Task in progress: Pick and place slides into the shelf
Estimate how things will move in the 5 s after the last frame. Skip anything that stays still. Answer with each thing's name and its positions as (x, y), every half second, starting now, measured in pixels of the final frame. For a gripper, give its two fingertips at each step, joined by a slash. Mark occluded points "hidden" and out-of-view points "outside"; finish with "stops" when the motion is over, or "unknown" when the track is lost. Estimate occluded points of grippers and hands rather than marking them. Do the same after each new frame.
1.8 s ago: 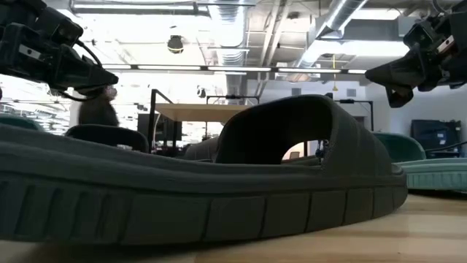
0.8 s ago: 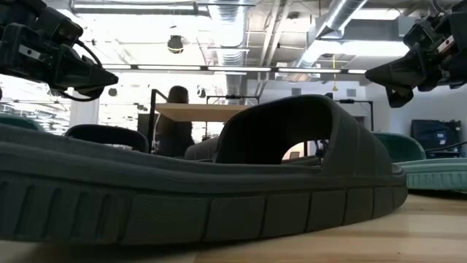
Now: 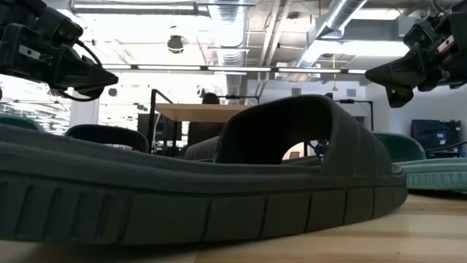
robot's left gripper: (118, 80)/(117, 79) (118, 80)/(117, 79) (114, 70)/(113, 69) (129, 69)/(129, 68) (131, 72)/(131, 70) (123, 17)/(122, 16) outside outside outside outside outside
robot's right gripper: (365, 76)/(365, 76) (365, 76)/(365, 76) (365, 76)/(365, 76) (364, 66)/(364, 66) (362, 36)/(362, 36) outside outside outside outside outside outside

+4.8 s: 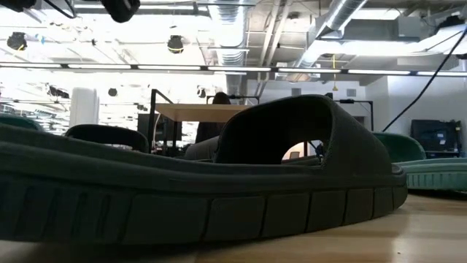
robot's right gripper: outside (379, 1)/(373, 13) (392, 21)/(387, 29) (402, 70)/(395, 71) (372, 64)/(367, 68) (352, 62)/(349, 64) (367, 83)/(363, 82) (384, 101)/(380, 99) (382, 125)/(376, 120) (389, 136)/(384, 130) (385, 141)/(381, 133)

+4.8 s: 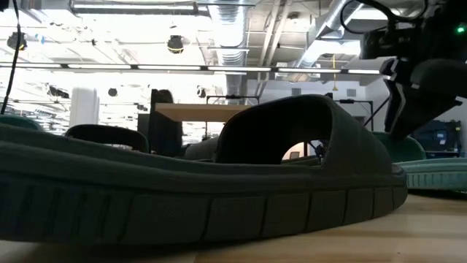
mint green slide sandal: (422, 165) (422, 165) (420, 164) (418, 164) (409, 152) (397, 125) (371, 75) (328, 51) (308, 61) (297, 73) (295, 80)
robot's right gripper: (391, 141)/(385, 134) (383, 143)/(379, 136) (375, 142)/(373, 137) (371, 140)/(371, 139) (365, 133)/(365, 133) (360, 109)/(360, 109) (338, 65)/(338, 65) (310, 38)/(310, 38) (301, 51)/(301, 51) (293, 64)/(293, 64) (292, 71)/(292, 71)

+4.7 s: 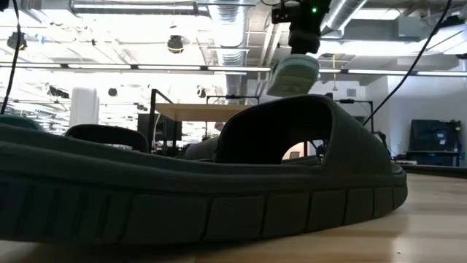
mint green slide sandal: (293, 76) (297, 83) (300, 89) (301, 93) (301, 96) stops
robot's right gripper: (290, 65)/(290, 65) (291, 73)/(291, 73) (291, 80)/(291, 80) (290, 88)/(290, 88) (293, 89)/(293, 89) (295, 92)/(294, 90) (294, 92)/(294, 91) (295, 95)/(294, 92) (298, 86)/(297, 82) (304, 51)/(301, 52) outside/(321, 6)

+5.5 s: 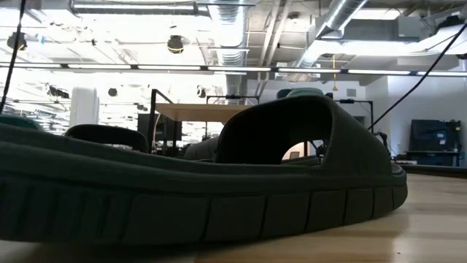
mint green slide sandal: (13, 133) (13, 133) (13, 133) (13, 133) (13, 133) (13, 132) (17, 119) (53, 80) (135, 28) (205, 26) (231, 46)
robot's left gripper: outside outside outside outside outside (5, 125)/outside (4, 121)/(4, 121) (37, 62)/(37, 62) (143, 8)/(143, 8) (206, 19)/(206, 19) (232, 45)/(232, 45)

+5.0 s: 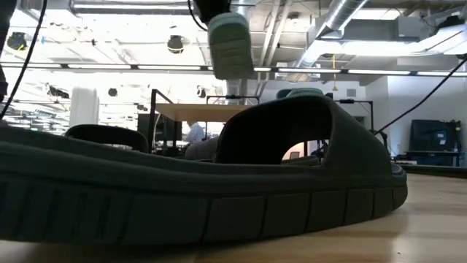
mint green slide sandal: (231, 46) (240, 75) (246, 77) (259, 73) (258, 80) (258, 86) (259, 92) (262, 96) stops
robot's left gripper: (232, 45)/(232, 45) (241, 69)/(241, 69) (245, 72)/(245, 72) (255, 67)/(255, 67) (252, 84)/(252, 84) (256, 86)/(256, 86) (259, 89)/(260, 89) (261, 91)/(261, 92) (260, 90)/(262, 93) (260, 86)/(263, 91) (263, 85)/(266, 89)

